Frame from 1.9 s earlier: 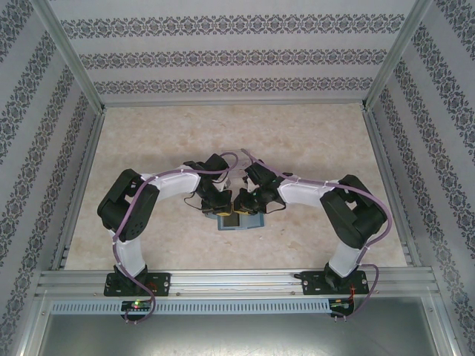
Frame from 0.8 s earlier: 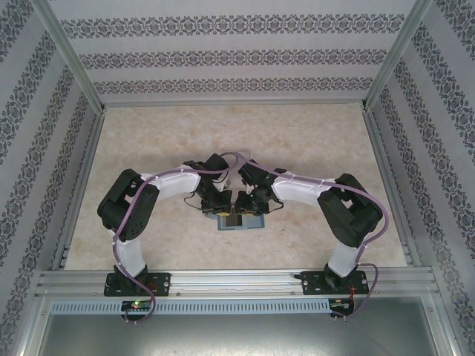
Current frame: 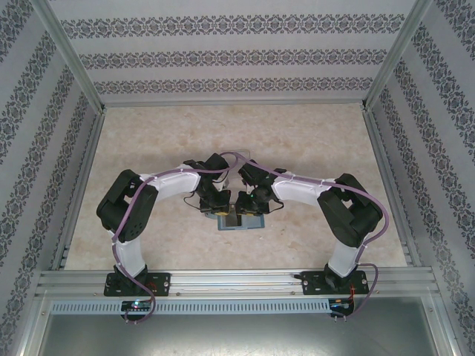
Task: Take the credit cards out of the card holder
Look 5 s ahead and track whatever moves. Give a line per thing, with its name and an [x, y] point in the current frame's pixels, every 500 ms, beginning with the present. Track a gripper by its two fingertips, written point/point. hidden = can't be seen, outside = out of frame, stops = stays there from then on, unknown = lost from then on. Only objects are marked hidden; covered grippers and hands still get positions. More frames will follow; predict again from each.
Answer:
black credit card: [234, 215] [234, 215] [235, 215] [236, 215] [240, 214] [244, 213] [249, 212] [246, 212] [246, 212] [249, 205] [248, 190]
robot's left gripper: [226, 214]/[226, 214] [223, 213]/[224, 213] [224, 215]/[224, 215] [224, 215]/[224, 215] [224, 215]/[224, 215] [224, 215]/[224, 215] [224, 215]/[224, 214] [224, 214]/[224, 214] [224, 214]/[224, 214] [219, 212]/[220, 212] [213, 207]/[215, 207]
robot's right gripper: [240, 213]/[246, 214] [240, 213]/[247, 214] [240, 213]/[246, 214] [239, 213]/[243, 214] [239, 211]/[240, 212] [251, 210]/[251, 211] [255, 208]/[255, 208] [246, 210]/[250, 210] [247, 210]/[248, 210] [251, 205]/[252, 205] [252, 189]/[252, 189]

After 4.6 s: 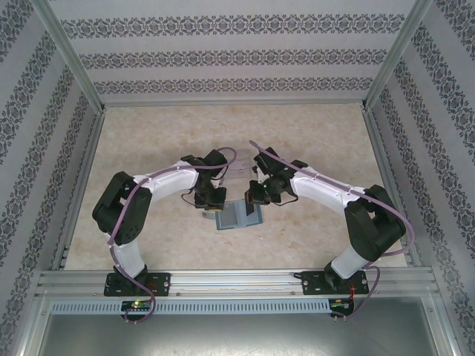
black credit card: [249, 203] [247, 187] [245, 171] [242, 156] [238, 152] [238, 157] stops
robot's left gripper: [218, 210]/[219, 210] [212, 208]/[213, 208] [203, 210]/[204, 210] [202, 211]/[203, 211] [201, 211]/[202, 211] [200, 211]/[202, 210] [200, 211]/[201, 210] [200, 211]/[201, 211] [203, 208]/[204, 207] [208, 200]/[209, 200] [212, 204]/[213, 203]
robot's right gripper: [251, 202]/[251, 202] [253, 187]/[254, 187] [249, 168]/[249, 168] [244, 154]/[244, 154] [240, 150]/[240, 150] [241, 157]/[241, 157] [242, 161]/[241, 159] [242, 152]/[242, 148] [240, 150]/[241, 146] [236, 154]/[239, 152] [229, 173]/[231, 173]

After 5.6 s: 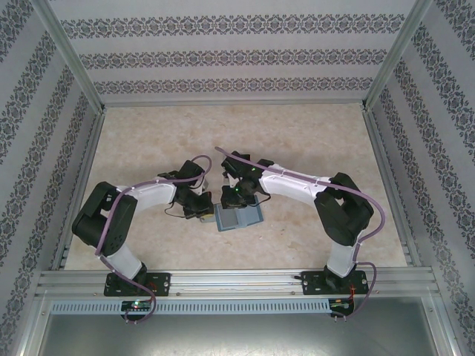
robot's left gripper: [212, 214]/[212, 214] [212, 216]/[212, 216] [212, 216]/[212, 216] [212, 216]/[212, 216] [212, 216]/[212, 216] [212, 216]/[212, 216] [212, 216]/[212, 216] [211, 216]/[212, 216] [216, 211]/[217, 210] [221, 218]/[221, 218] [221, 218]/[221, 218]
robot's right gripper: [226, 207]/[229, 207] [222, 209]/[226, 209] [220, 214]/[224, 214] [224, 218]/[230, 217] [228, 218]/[237, 218] [227, 218]/[240, 217] [230, 219]/[237, 218] [234, 218]/[235, 217] [231, 215]/[231, 215] [232, 213]/[238, 212] [243, 209]/[244, 209]

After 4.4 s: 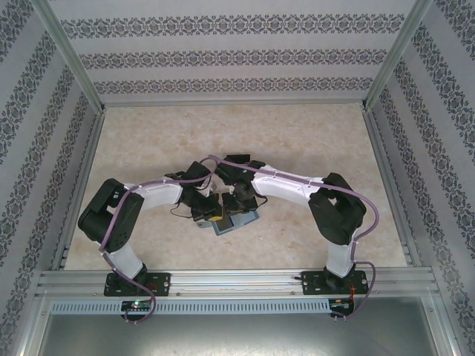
robot's left gripper: [221, 218]/[221, 218] [221, 218]/[221, 218] [221, 216]/[221, 216] [220, 216]/[220, 216] [219, 216]/[219, 216] [226, 210]/[226, 210] [233, 215]/[234, 215] [233, 213]/[237, 212] [231, 211]/[232, 211] [224, 207]/[226, 207] [220, 213]/[220, 213]
robot's right gripper: [231, 214]/[236, 213] [241, 210]/[243, 210] [251, 212]/[251, 212] [257, 214]/[262, 213] [249, 208]/[253, 207] [243, 205]/[247, 204] [245, 203]/[249, 204] [240, 209]/[242, 209] [237, 214]/[239, 214] [233, 214]/[236, 215] [226, 210]/[229, 210]

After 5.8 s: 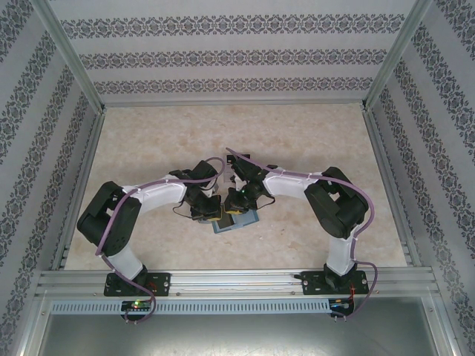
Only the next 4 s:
black credit card: [225, 217] [227, 217] [229, 216] [231, 216] [231, 216] [232, 215] [237, 214] stops
robot's right gripper: [227, 211]/[230, 212] [225, 212]/[231, 213] [228, 211]/[235, 212] [231, 212]/[238, 213] [232, 212]/[239, 213] [235, 212]/[236, 212] [244, 209]/[244, 209] [245, 205]/[245, 205] [238, 206]/[239, 206]

